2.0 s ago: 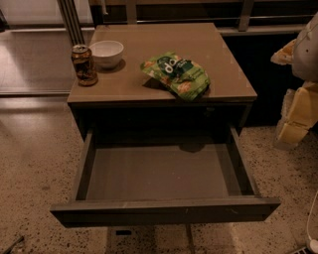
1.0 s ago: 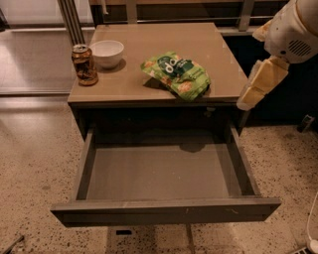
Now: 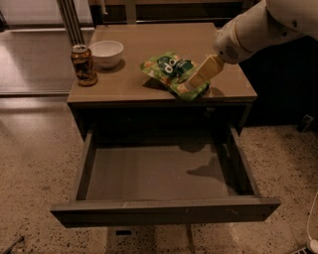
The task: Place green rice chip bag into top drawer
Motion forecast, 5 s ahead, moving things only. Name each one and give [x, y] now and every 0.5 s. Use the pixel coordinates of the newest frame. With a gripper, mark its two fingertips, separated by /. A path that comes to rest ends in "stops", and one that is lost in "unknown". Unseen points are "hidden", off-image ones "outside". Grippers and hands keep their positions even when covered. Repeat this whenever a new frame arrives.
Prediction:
robot gripper: [182, 90]/[205, 56] [177, 92]/[196, 58] [173, 94]/[191, 60] [171, 94]/[189, 63] [173, 90]/[186, 67] [174, 85]/[183, 71] [174, 83]/[183, 72] [179, 82]/[186, 69] [183, 81]/[190, 65] [185, 84]/[191, 65] [184, 90]/[190, 69]

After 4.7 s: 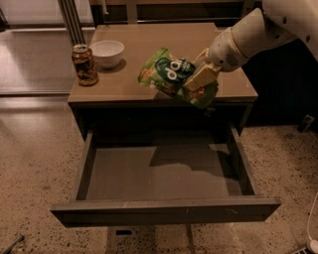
green rice chip bag: [178, 78] [178, 82] [179, 99] [180, 124] [181, 148] [182, 149] [183, 154] [182, 154] [180, 152] stops
robot gripper: [184, 87]/[190, 68] [184, 91]/[189, 70] [186, 107]/[189, 86] [189, 131]/[188, 109] [192, 154]/[187, 131] [192, 156]/[187, 133] [193, 162]/[187, 139] [190, 163]/[185, 141] [187, 161]/[184, 141] stops

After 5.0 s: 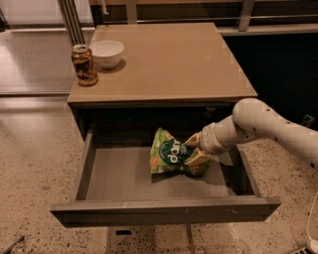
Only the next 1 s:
robot gripper: [185, 163]/[184, 144] [186, 164]/[184, 138] [190, 175]/[184, 129]

